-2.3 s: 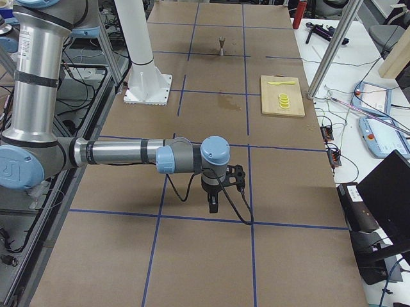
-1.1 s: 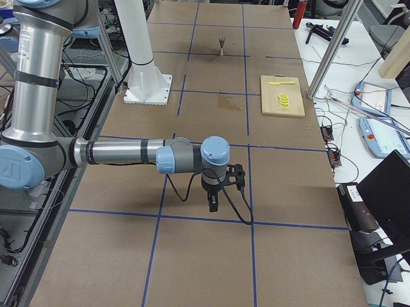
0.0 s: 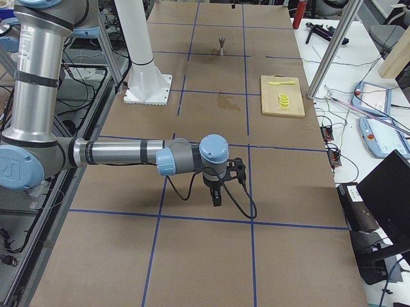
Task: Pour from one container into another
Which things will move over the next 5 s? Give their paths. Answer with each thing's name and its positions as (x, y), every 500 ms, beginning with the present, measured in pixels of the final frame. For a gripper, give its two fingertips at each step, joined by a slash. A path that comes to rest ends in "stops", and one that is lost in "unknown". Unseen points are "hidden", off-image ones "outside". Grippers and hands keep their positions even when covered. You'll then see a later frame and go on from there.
robot's left gripper: (236, 5)/(233, 9) (232, 15)/(229, 20) (229, 21)/(225, 26) (225, 26)/(221, 32) (223, 29)/(220, 36) (220, 31)/(218, 38) (221, 35)/(220, 41) (223, 39)/(222, 46) (224, 42)/(223, 49) stops
robot's right gripper: (212, 181)/(216, 202) (213, 179)/(217, 200) (213, 175)/(218, 196) (215, 171)/(220, 192) (217, 170)/(223, 190) (218, 169)/(223, 190) (218, 169)/(224, 189) (218, 168)/(224, 188) stops

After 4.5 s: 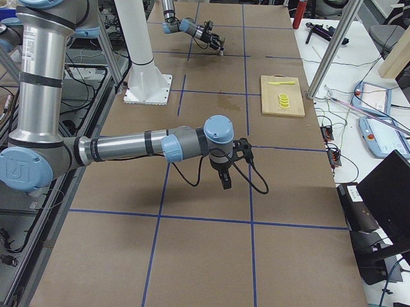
steel double-cone jigger: (222, 47) (222, 47) (222, 45) (222, 43) (222, 42) (223, 48) (224, 54) (226, 56) (227, 58) (228, 62) (229, 66)
robot's left gripper: (224, 43)/(223, 50) (224, 44)/(224, 50) (225, 45)/(225, 49) (225, 46)/(225, 48) (226, 44)/(225, 45) (226, 46)/(226, 48) (228, 56)/(227, 57) (229, 59)/(228, 60) (232, 60)/(231, 62) (232, 65)/(232, 67) (233, 69)/(232, 71)
robot's right gripper: (219, 166)/(226, 186) (219, 165)/(226, 185) (219, 165)/(226, 185) (219, 165)/(226, 185) (225, 160)/(231, 179) (232, 147)/(238, 167) (233, 131)/(239, 150) (227, 129)/(233, 146) (222, 121)/(228, 138) (219, 125)/(224, 139) (216, 123)/(220, 136)

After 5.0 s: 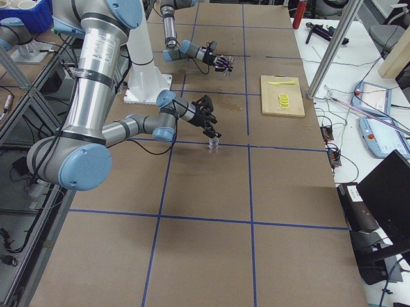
robot's right gripper: (217, 124)/(221, 136) (213, 120)/(215, 133) (208, 126)/(209, 139) (207, 132)/(207, 144) (207, 134)/(208, 147) (210, 137)/(210, 149) (213, 136)/(213, 149) (215, 139)/(215, 151) (216, 139)/(216, 151) stops

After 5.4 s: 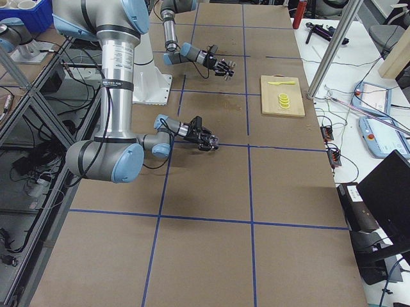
steel double-cone jigger: (229, 71) (229, 72) (229, 73) (229, 74) (226, 75) (223, 76) stops
small clear glass cup: (214, 142) (217, 124) (221, 107) (224, 89) (228, 79) (231, 71) (232, 65) (229, 63) (227, 62) stops
robot's left gripper: (234, 73)/(233, 75) (234, 74)/(233, 76) (234, 77)/(233, 79) (234, 78)/(232, 80) (230, 78)/(228, 80) (226, 78)/(225, 81) stops
robot's right gripper: (218, 141)/(218, 148) (220, 134)/(220, 141) (225, 112)/(226, 118) (229, 91)/(231, 96) (232, 74)/(235, 79) (235, 68)/(238, 72) (235, 67)/(237, 71) (234, 63)/(237, 66) (231, 63)/(234, 66) (227, 64)/(230, 66) (227, 66)/(230, 67)

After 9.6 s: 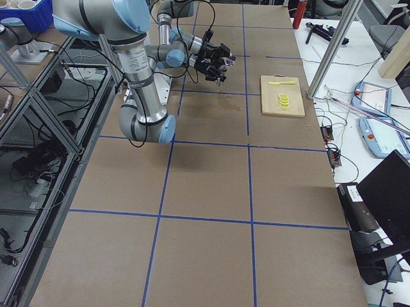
steel double-cone jigger: (222, 77) (222, 77) (222, 77) (222, 76) (222, 71) (222, 62) (222, 52) (221, 38) (220, 36) stops
small clear glass cup: (229, 60) (229, 60) (229, 59) (229, 58) (229, 63) (227, 72) (226, 82) (224, 95) stops
robot's left gripper: (226, 79)/(224, 81) (226, 79)/(224, 81) (226, 79)/(224, 81) (226, 79)/(224, 81) (226, 78)/(224, 80) (225, 69)/(223, 71) (225, 54)/(224, 56) (225, 40)/(224, 42) (224, 35)/(223, 37) stops
robot's right gripper: (231, 66)/(235, 60) (232, 66)/(236, 60) (231, 66)/(235, 60) (231, 63)/(235, 58) (232, 59)/(235, 57) (231, 65)/(234, 67) (229, 83)/(231, 87) (227, 94)/(229, 99) stops

